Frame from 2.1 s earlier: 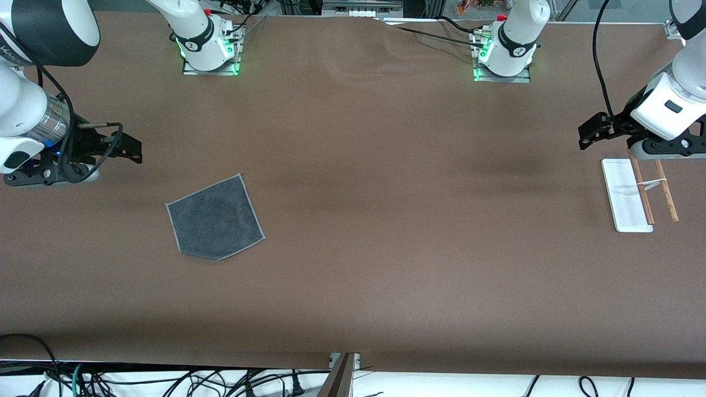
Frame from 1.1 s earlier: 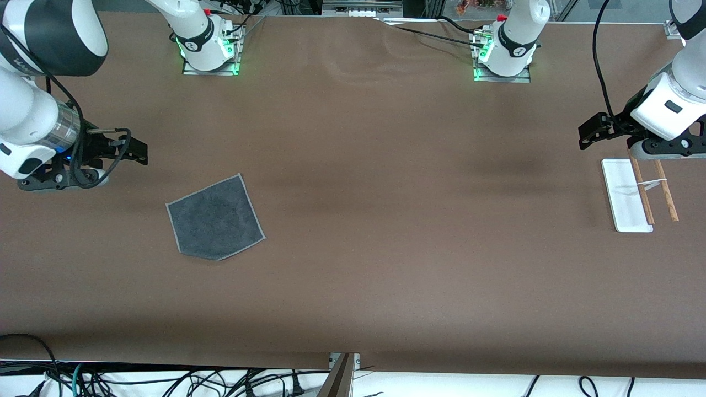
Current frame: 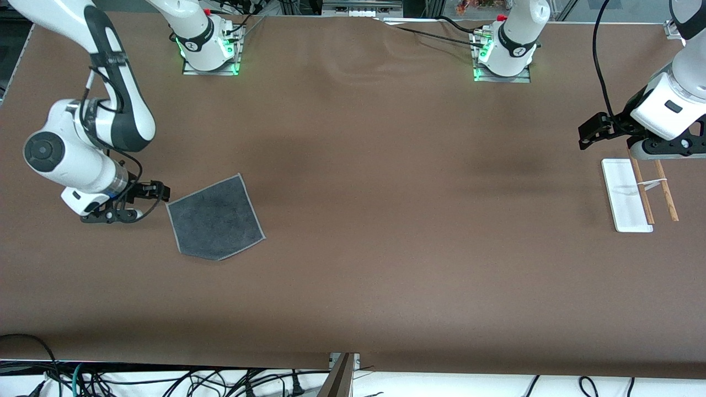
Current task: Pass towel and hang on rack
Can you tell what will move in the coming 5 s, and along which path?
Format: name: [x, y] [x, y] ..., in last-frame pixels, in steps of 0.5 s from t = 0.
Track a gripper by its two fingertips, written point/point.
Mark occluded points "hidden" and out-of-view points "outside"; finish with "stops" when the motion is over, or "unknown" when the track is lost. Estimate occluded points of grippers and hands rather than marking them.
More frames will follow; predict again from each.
gray and pink towel: [215, 218] [215, 218] [213, 218] [209, 218] [208, 218] [220, 216] [232, 213] [256, 207] [317, 185] [361, 175] [394, 170]
robot's left gripper: [581, 144]/[625, 143] [581, 144]/[625, 143] [581, 144]/[625, 143] [581, 144]/[625, 143] [581, 144]/[625, 143] [581, 144]/[625, 143] [581, 142]/[624, 141] [563, 139]/[604, 140] [513, 146]/[548, 151] [470, 165]/[498, 182] [438, 147]/[457, 179]
robot's right gripper: [133, 200]/[165, 198] [145, 208]/[174, 207] [158, 212]/[183, 211] [166, 213]/[171, 213] [175, 214]/[177, 213] [178, 216]/[178, 216] [196, 209]/[196, 209] [243, 195]/[243, 195] [307, 168]/[307, 168] [359, 160]/[359, 160] [403, 148]/[403, 148]

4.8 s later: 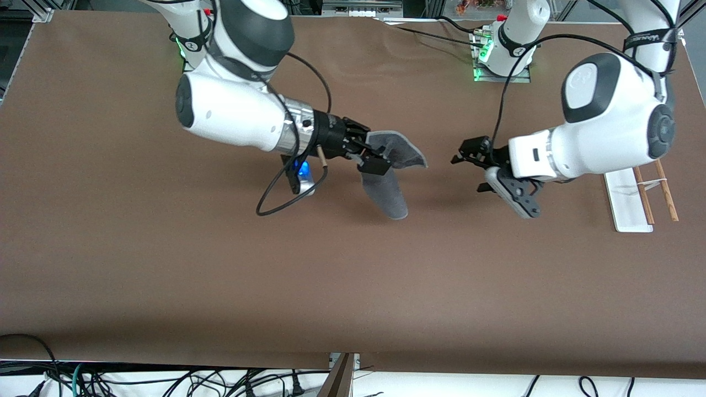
gray and pink towel: [389, 171] [400, 168] [401, 168] [402, 167] [399, 170] [405, 177] [431, 185] [518, 191] [590, 187] [630, 180] [648, 172]
robot's left gripper: [453, 158]/[477, 184] [432, 140]/[444, 176] [427, 137]/[433, 173] [423, 153]/[425, 162] [424, 157]/[424, 158] [424, 157]/[424, 158] [433, 159]/[433, 160] [522, 168]/[523, 168] [632, 161]/[632, 162] [665, 153]/[665, 153] [697, 149]/[697, 150]
robot's right gripper: [389, 152]/[389, 152] [406, 148]/[406, 148] [406, 148]/[406, 148] [406, 148]/[406, 148] [406, 149]/[406, 149] [392, 155]/[397, 167] [338, 160]/[345, 197] [268, 166]/[277, 200] [206, 165]/[229, 181] [164, 187]/[193, 195] [120, 188]/[157, 191]

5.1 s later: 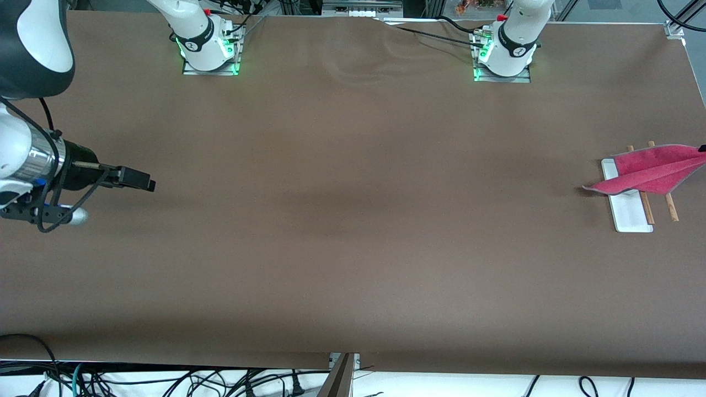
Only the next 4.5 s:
gray and pink towel: [651, 171] [649, 171] [647, 172] [644, 172] [637, 173] stops
robot's left gripper: [701, 149]/[701, 149] [704, 155]/[704, 155] [695, 159]/[696, 159] [691, 159]/[694, 163] [697, 153]/outside outside [677, 143]/outside [598, 153]/[639, 164] [571, 158]/[614, 159] [574, 153]/[616, 154]
robot's right gripper: [114, 182]/[152, 186] [110, 154]/[149, 156] [103, 155]/[145, 155] [110, 156]/[152, 154] stops

